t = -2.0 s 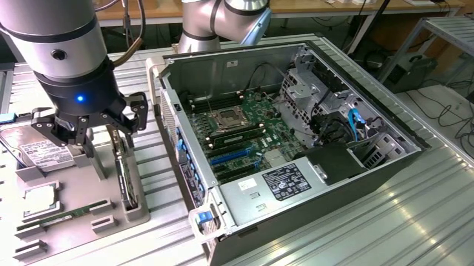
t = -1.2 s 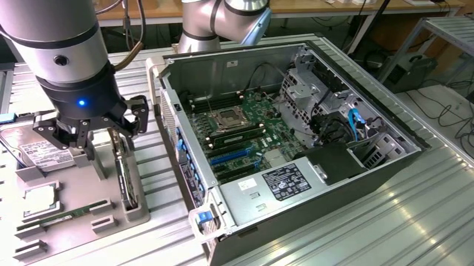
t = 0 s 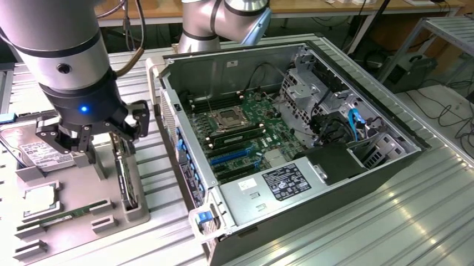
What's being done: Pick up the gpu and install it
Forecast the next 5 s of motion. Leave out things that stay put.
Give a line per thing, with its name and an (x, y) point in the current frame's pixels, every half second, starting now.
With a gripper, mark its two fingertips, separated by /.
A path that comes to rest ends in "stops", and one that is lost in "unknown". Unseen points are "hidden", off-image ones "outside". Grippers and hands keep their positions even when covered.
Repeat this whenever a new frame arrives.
gripper: (131, 151)/(96, 159) (132, 152)/(96, 160) (132, 153)/(97, 162) (132, 154)/(97, 163) (133, 155)/(97, 164) (133, 157)/(98, 165) (134, 160)/(99, 168) (134, 161)/(100, 170) stops

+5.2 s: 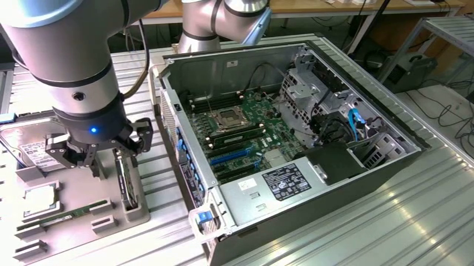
gripper: (134, 164)/(99, 172) (134, 164)/(100, 172) (134, 165)/(100, 173) (134, 165)/(100, 174) (134, 166)/(100, 174) (135, 167)/(101, 175) (135, 168)/(102, 176) (136, 169)/(103, 177) (136, 168)/(103, 176) (136, 169)/(104, 178) (137, 172)/(105, 181)

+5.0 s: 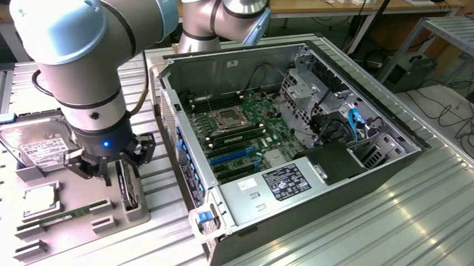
graphics card: (124, 171) (120, 167) (117, 163) (115, 160) (114, 156) (113, 154) (113, 153) (113, 152) stops
gripper: (137, 172)/(105, 181) (129, 173)/(118, 176) (126, 165)/(115, 168) (123, 158)/(112, 161) (123, 157)/(112, 160) (122, 156)/(111, 159) (122, 155)/(111, 158) stops

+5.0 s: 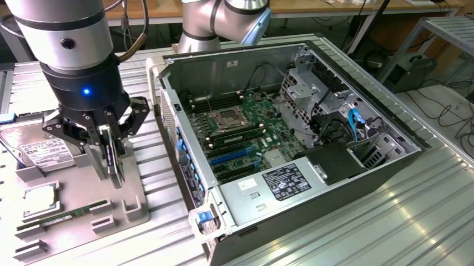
graphics card: (111, 149) (111, 148) (110, 147) (110, 146) (109, 145) (108, 143) (107, 140) (106, 138) (105, 135) (104, 132) (103, 130)
gripper: (121, 152)/(109, 155) (120, 151)/(109, 154) (120, 150)/(108, 153) (119, 149)/(107, 152) (119, 148)/(107, 150) (118, 146)/(106, 149) (118, 144)/(105, 147) (117, 142)/(104, 145) (116, 139)/(103, 142) (115, 136)/(102, 139) (114, 134)/(101, 137)

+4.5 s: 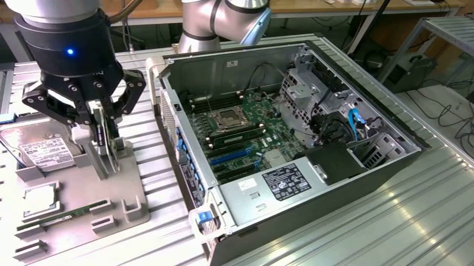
graphics card: (104, 132) (103, 130) (102, 127) (101, 124) (100, 122) (99, 119) (98, 117) (96, 112) (94, 108) (93, 104) (93, 103)
gripper: (115, 136)/(102, 139) (114, 134)/(101, 137) (113, 131)/(99, 134) (112, 129)/(99, 132) (111, 126)/(97, 129) (110, 123)/(96, 126) (109, 121)/(95, 124) (108, 117)/(94, 120) (106, 112)/(91, 114) (105, 108)/(89, 110) (103, 104)/(88, 107)

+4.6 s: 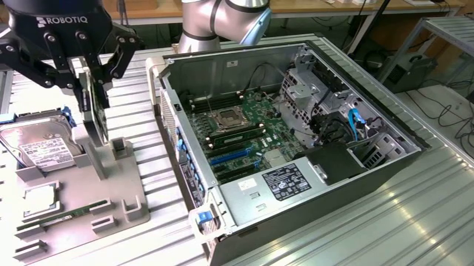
graphics card: (93, 103) (93, 103) (93, 102) (93, 101) (94, 101) (99, 101) (104, 102) (109, 100) (115, 97) (121, 94) (127, 92)
gripper: (104, 107)/(89, 110) (103, 104)/(88, 106) (103, 103)/(87, 106) (103, 103)/(87, 106) (104, 103)/(88, 106) (108, 102)/(93, 105) (113, 101)/(98, 104) (119, 100)/(104, 103) (123, 99)/(108, 102) (128, 98)/(113, 101) (133, 97)/(119, 100)

